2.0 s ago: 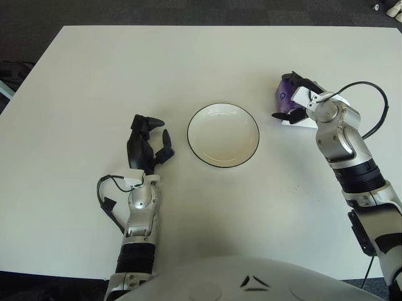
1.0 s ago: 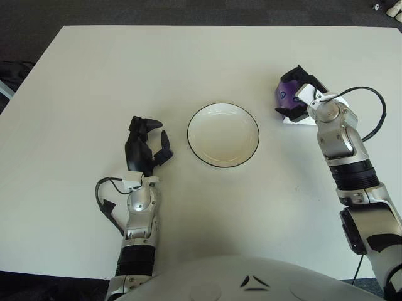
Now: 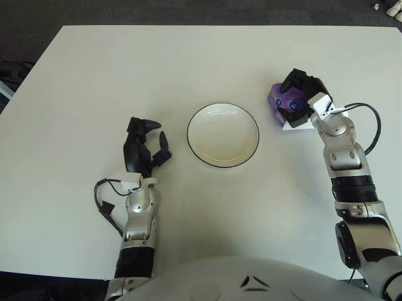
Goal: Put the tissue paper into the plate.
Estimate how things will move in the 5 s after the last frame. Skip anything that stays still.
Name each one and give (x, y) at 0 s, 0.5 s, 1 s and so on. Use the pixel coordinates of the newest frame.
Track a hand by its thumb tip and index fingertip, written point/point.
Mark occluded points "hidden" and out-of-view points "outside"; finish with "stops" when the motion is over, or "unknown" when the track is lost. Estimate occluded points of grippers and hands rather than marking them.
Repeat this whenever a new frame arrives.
purple tissue pack: (291, 105) (280, 110) (274, 114) stops
right robot hand: (278, 108)/(281, 92) (271, 114)/(274, 99) (268, 115)/(271, 101) (269, 109)/(274, 97) (270, 105)/(276, 91) (272, 108)/(277, 79) (274, 111)/(278, 67) (275, 112)/(282, 64) (277, 110)/(289, 74) (275, 112)/(288, 74) (273, 115)/(285, 79)

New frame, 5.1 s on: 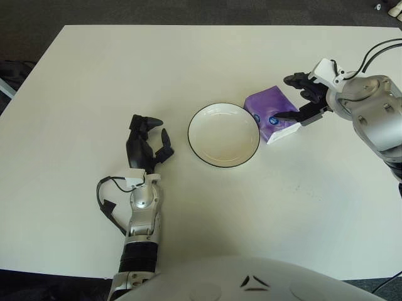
purple tissue pack: (273, 115) (274, 115) (273, 114) (272, 114) (272, 114) (272, 114) (274, 112) (278, 114) (282, 116) (286, 117) (289, 118)
right robot hand: (273, 116)/(284, 80) (254, 115)/(270, 83) (249, 114)/(269, 83) (245, 114)/(265, 83) (244, 115)/(265, 84) (245, 117)/(267, 85) (252, 120)/(272, 84) (256, 123)/(275, 84) (262, 127)/(277, 86) (268, 127)/(278, 88) (273, 127)/(279, 91)

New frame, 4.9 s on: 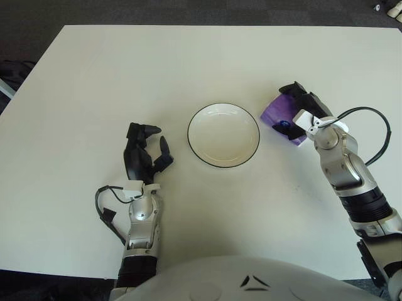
purple tissue pack: (289, 117) (290, 119) (291, 119) (290, 113) (289, 106) (286, 95) (274, 86) (258, 86) (231, 103) (225, 118) (227, 124)
right robot hand: (273, 127)/(279, 90) (274, 127)/(278, 95) (276, 127)/(278, 97) (275, 121)/(277, 92) (274, 115)/(277, 86) (272, 105)/(275, 74) (264, 98)/(269, 63) (250, 102)/(252, 64) (228, 123)/(221, 85) (221, 137)/(207, 103) (224, 142)/(209, 112)

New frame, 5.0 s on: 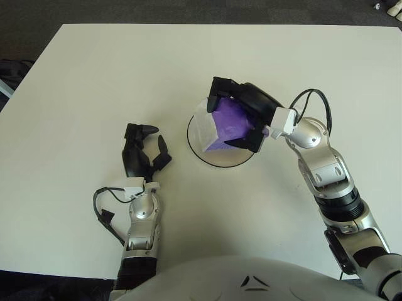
right robot hand: (224, 142)/(209, 112) (225, 142)/(209, 112) (222, 138)/(205, 107) (217, 140)/(193, 83) (220, 145)/(193, 79) (225, 139)/(201, 70) (239, 112)/(232, 39) (261, 94)/(256, 49) (270, 90)/(269, 62) (277, 90)/(279, 73) (283, 90)/(289, 85)

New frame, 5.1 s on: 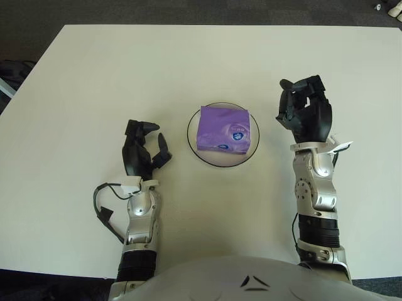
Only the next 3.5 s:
left robot hand: (160, 133)/(160, 127) (161, 133)/(160, 127) (161, 132)/(160, 126) (162, 132)/(161, 126) (164, 130)/(163, 124) (167, 128)/(166, 122) (171, 127)/(171, 122) (175, 127)/(176, 123)
right robot hand: (285, 90)/(291, 87) (283, 98)/(287, 96) (282, 105)/(283, 105) (281, 112)/(280, 114) (281, 114)/(282, 114) (280, 117)/(283, 115) (275, 121)/(280, 119) (271, 123)/(276, 122)

